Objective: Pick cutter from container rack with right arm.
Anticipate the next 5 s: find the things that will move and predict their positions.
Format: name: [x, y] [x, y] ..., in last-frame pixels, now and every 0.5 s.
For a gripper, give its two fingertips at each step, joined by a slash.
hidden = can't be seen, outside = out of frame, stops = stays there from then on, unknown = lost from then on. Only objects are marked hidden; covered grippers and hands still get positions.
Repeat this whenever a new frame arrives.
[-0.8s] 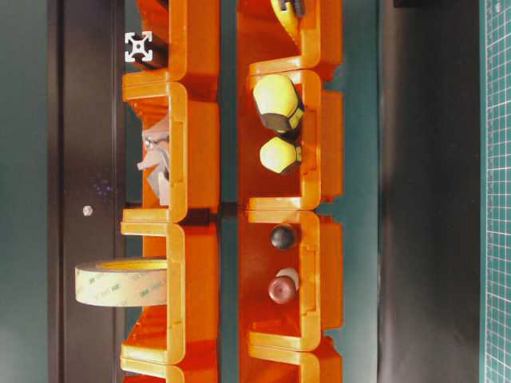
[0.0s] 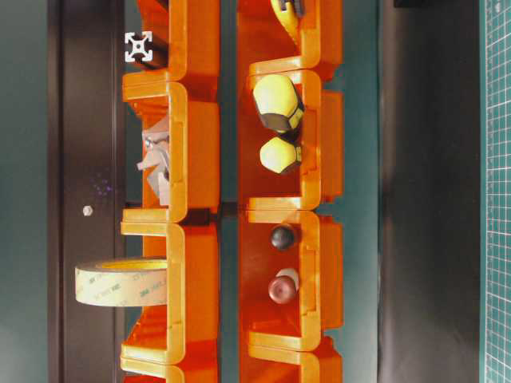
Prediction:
yellow utility cutter: [288, 14] [288, 14] [288, 14] [288, 14] [288, 14] [288, 14] [288, 14] [288, 18] [272, 18] [213, 14] [131, 10]
black robot gripper: outside outside outside outside outside outside [317, 3]/[267, 6] [308, 9]/[272, 9] [274, 9]/[254, 6] outside outside

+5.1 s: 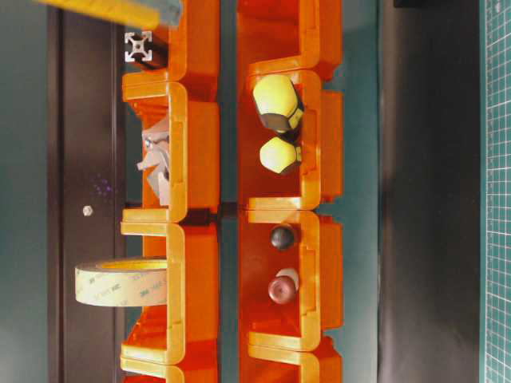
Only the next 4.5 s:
yellow utility cutter: [121, 10] [148, 110] [294, 217] [433, 262] [473, 251] hidden hidden hidden hidden hidden
black robot gripper: outside [134, 134]/[108, 136] [296, 227]/[262, 224] [460, 285]/[419, 280] [509, 275]/[467, 270] outside outside outside [455, 104]/[424, 135] [297, 16]/[271, 41]

